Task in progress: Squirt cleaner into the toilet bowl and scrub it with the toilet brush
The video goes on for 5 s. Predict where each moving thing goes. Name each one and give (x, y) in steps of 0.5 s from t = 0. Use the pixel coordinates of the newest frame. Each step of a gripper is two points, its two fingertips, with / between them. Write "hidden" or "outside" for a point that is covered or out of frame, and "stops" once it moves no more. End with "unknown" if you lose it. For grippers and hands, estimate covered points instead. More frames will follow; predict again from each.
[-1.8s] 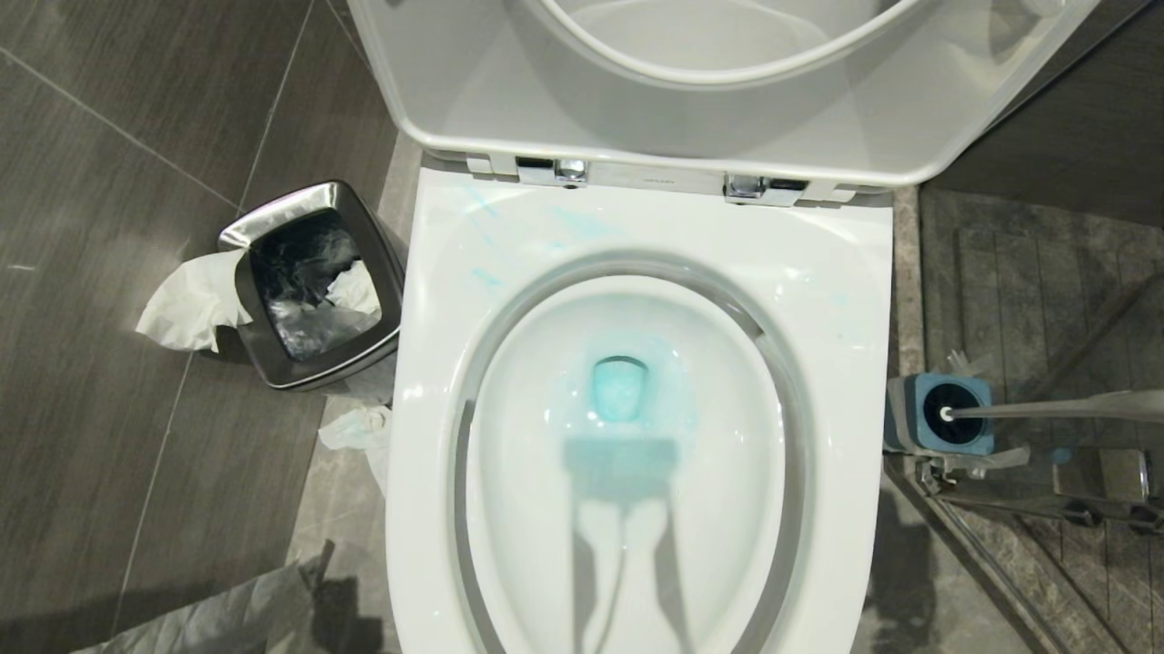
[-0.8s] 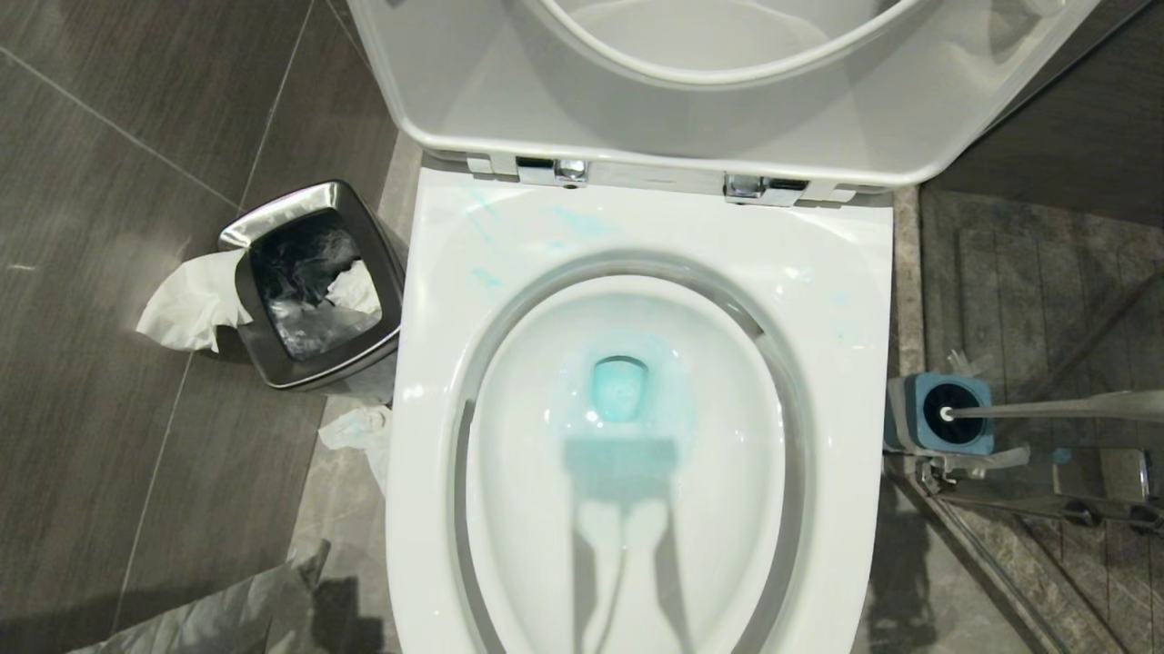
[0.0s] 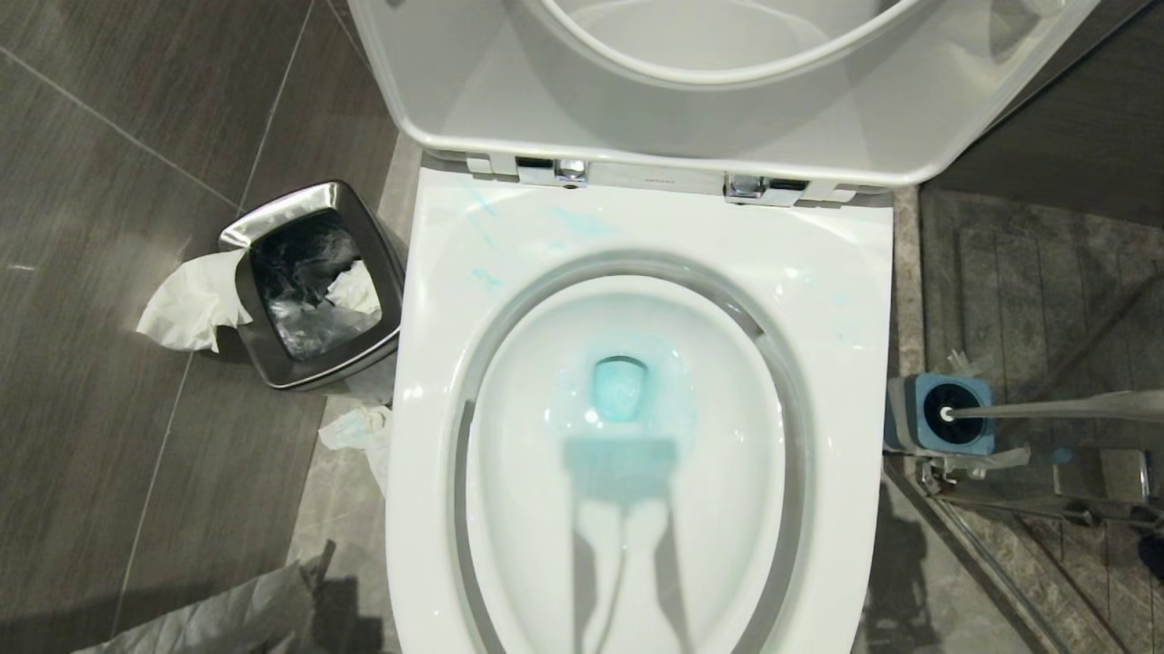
robot's right gripper: (1150, 550)/(1152, 550) (1103, 560)/(1138, 558) (1066, 560)/(1157, 556) (1038, 515)/(1145, 518) (1007, 475)/(1114, 479) (1003, 475)/(1111, 478) (1001, 449)/(1107, 450) (986, 430)/(1086, 427) (977, 418)/(1074, 409) (983, 416)/(1081, 407) (984, 394)/(1081, 386)

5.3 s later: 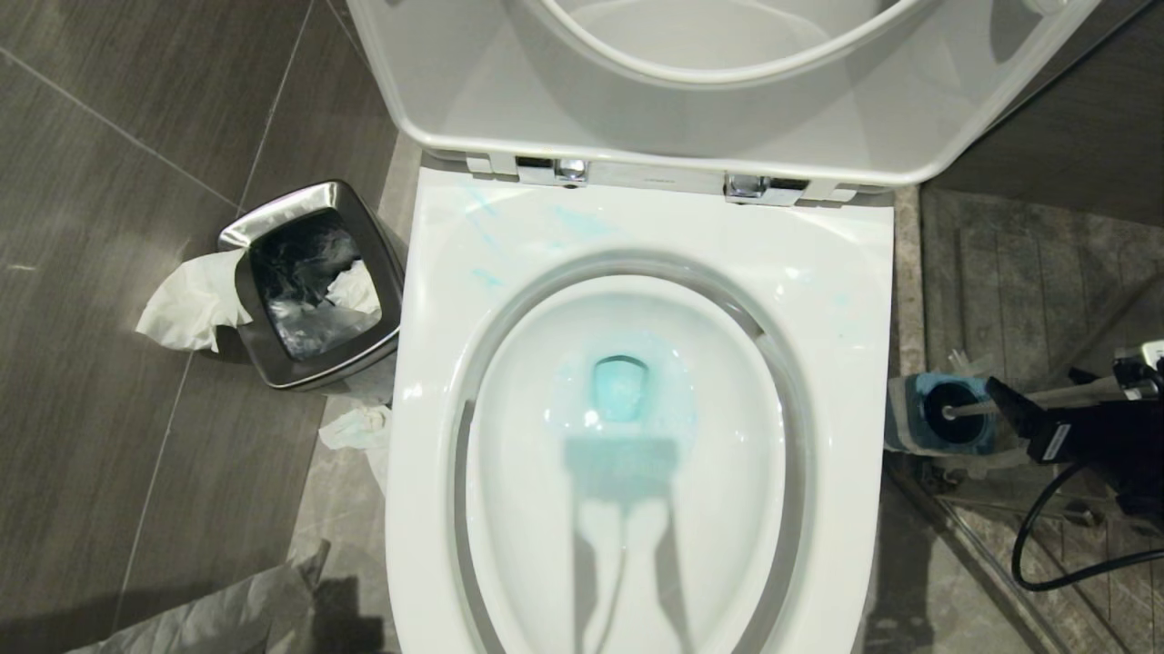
toilet brush with white handle: (1062, 398) (1059, 371) (1062, 402) stops
robot's right gripper: (991, 388)/(1073, 380) (1021, 388)/(1051, 385) (1032, 400)/(1034, 400) (1036, 414)/(1038, 414) (1049, 437)/(1051, 436) (1028, 461)/(1075, 457) (1024, 462)/(1108, 457) (1035, 446)/(1135, 443) (1014, 432)/(1109, 424) (1010, 417)/(1106, 407) (1010, 396)/(1106, 385)

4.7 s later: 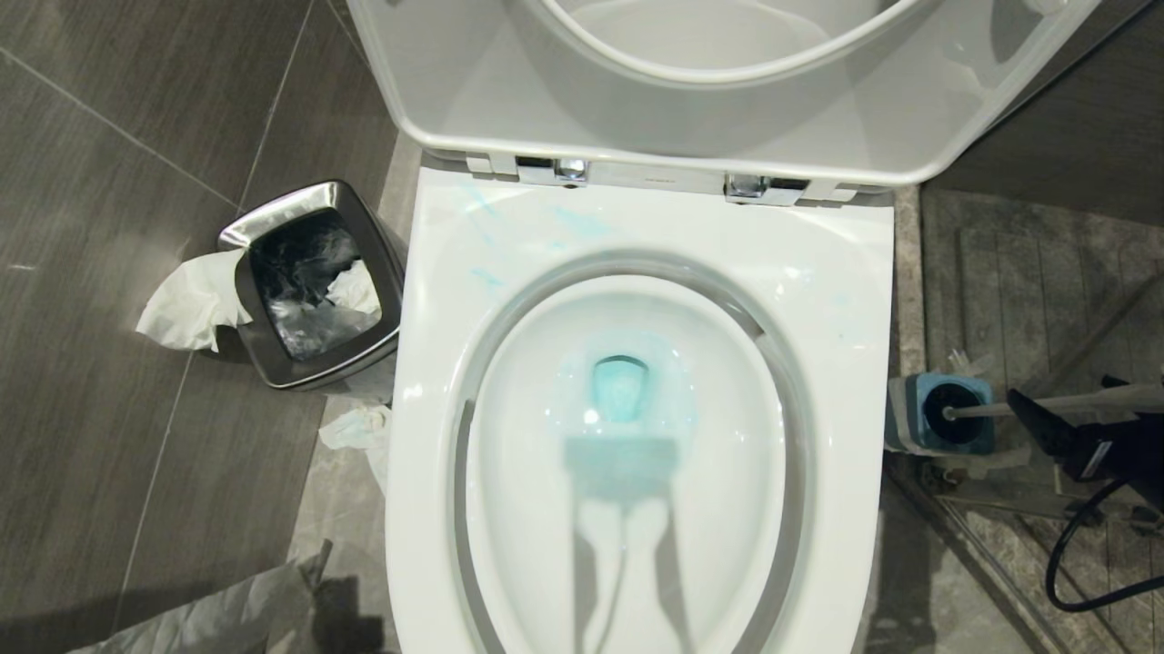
toilet brush with white handle: (1064, 405) (1064, 400) (1062, 391) (1060, 383) (1060, 382) (1057, 380) (1053, 379) (1051, 376) (1059, 360) (1064, 334) (1066, 303)
robot's right gripper: (1011, 403)/(1107, 392) (1010, 391)/(1106, 380) (1024, 379)/(1088, 371) (1047, 376)/(1061, 374) (1053, 375)/(1067, 373) (1077, 361)/(1092, 360) (1115, 345)/(1131, 344) (1142, 332)/(1159, 331) outside outside outside

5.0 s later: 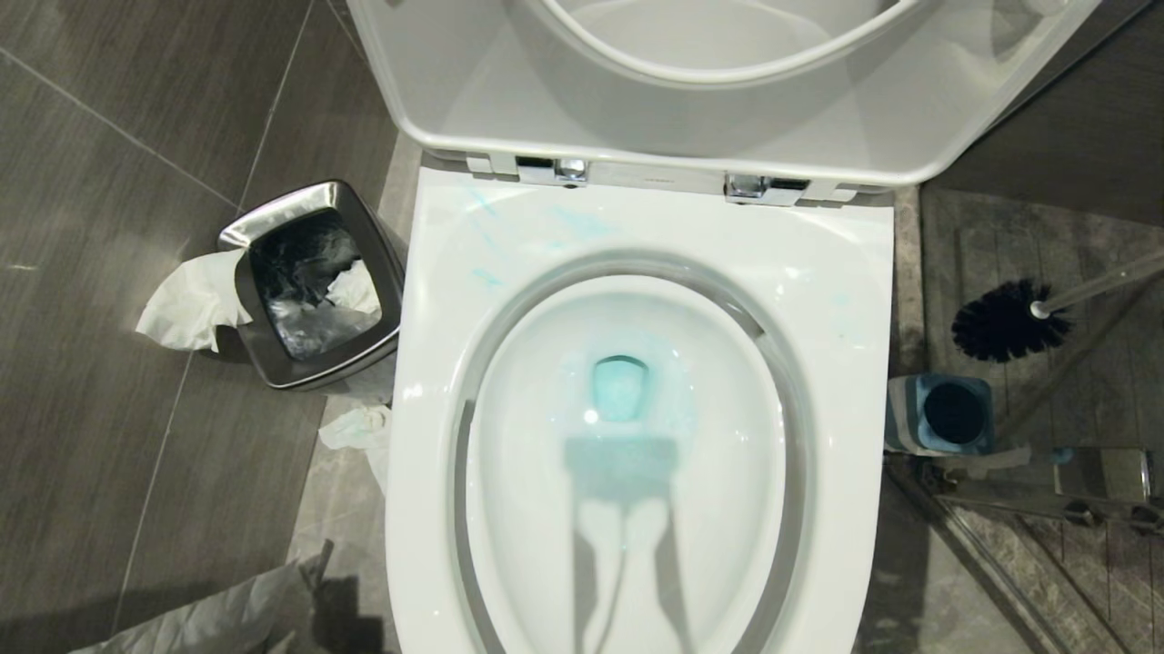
toilet brush with white handle: (1066, 303) (1071, 292) (1086, 291) (1103, 312) (1106, 331) (1107, 331) (1105, 331) (1101, 332) (1092, 334) (1059, 302) (998, 257)

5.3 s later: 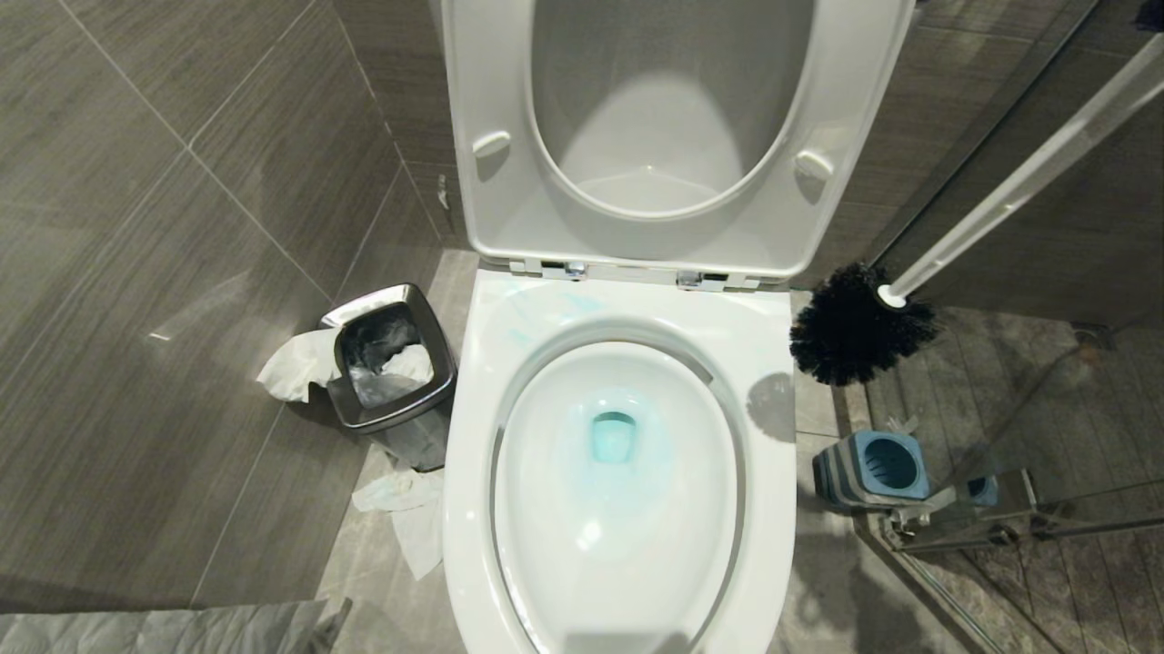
toilet brush with white handle: (960, 233) (861, 216) (792, 236) (755, 257) (709, 297) (661, 343) (647, 367) (637, 378) (647, 353) (673, 293) (664, 301)
robot's right gripper: (1154, 8)/outside (961, 33)/(981, 34) (807, 141)/(828, 138) (737, 226)/(756, 221) (697, 265)/(716, 260) (649, 320)/(666, 315) (633, 337)/(648, 333) (625, 354)/(638, 350) (630, 327)/(644, 323) (671, 255)/(686, 251) (656, 273)/(671, 269)

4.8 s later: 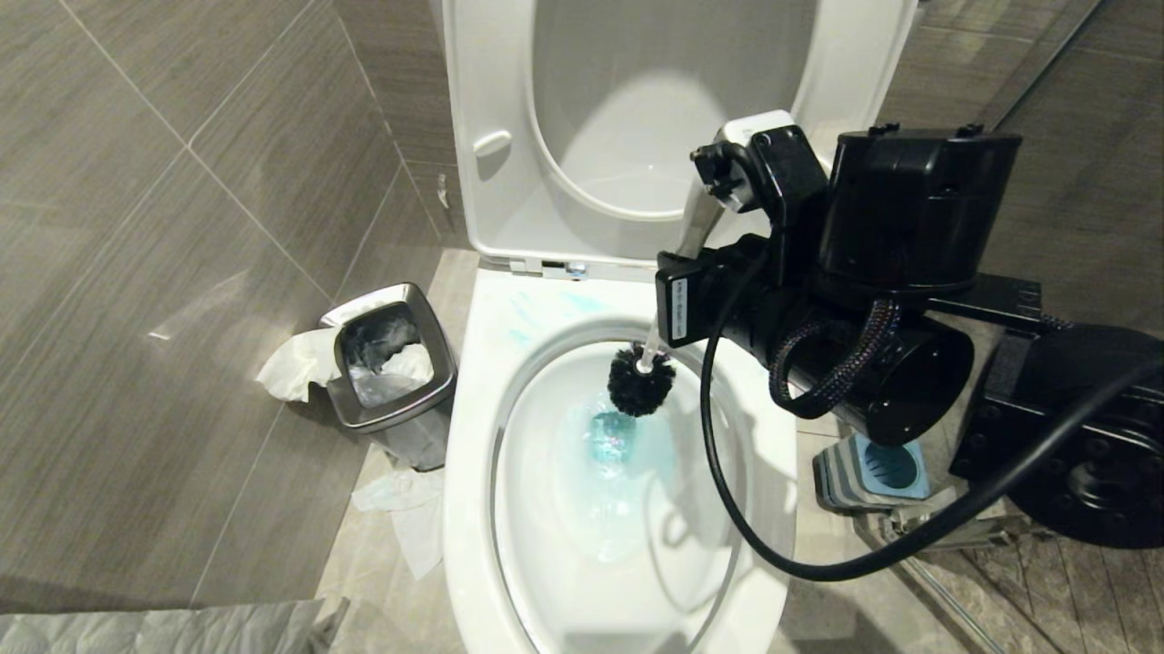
toilet brush with white handle: (673, 283) (650, 327) (635, 356) (642, 349) (649, 342) (664, 317) (667, 305) (665, 308) (658, 318) (654, 336) (649, 355)
robot's right gripper: (667, 255)/(683, 252) (638, 294)/(653, 290) (617, 327)/(631, 323) (613, 345)/(626, 341) (637, 317)/(652, 312) (654, 288)/(671, 284) (659, 279)/(676, 274) (656, 281)/(673, 277) (648, 290)/(665, 285) (648, 299)/(664, 296) (644, 314)/(658, 311)

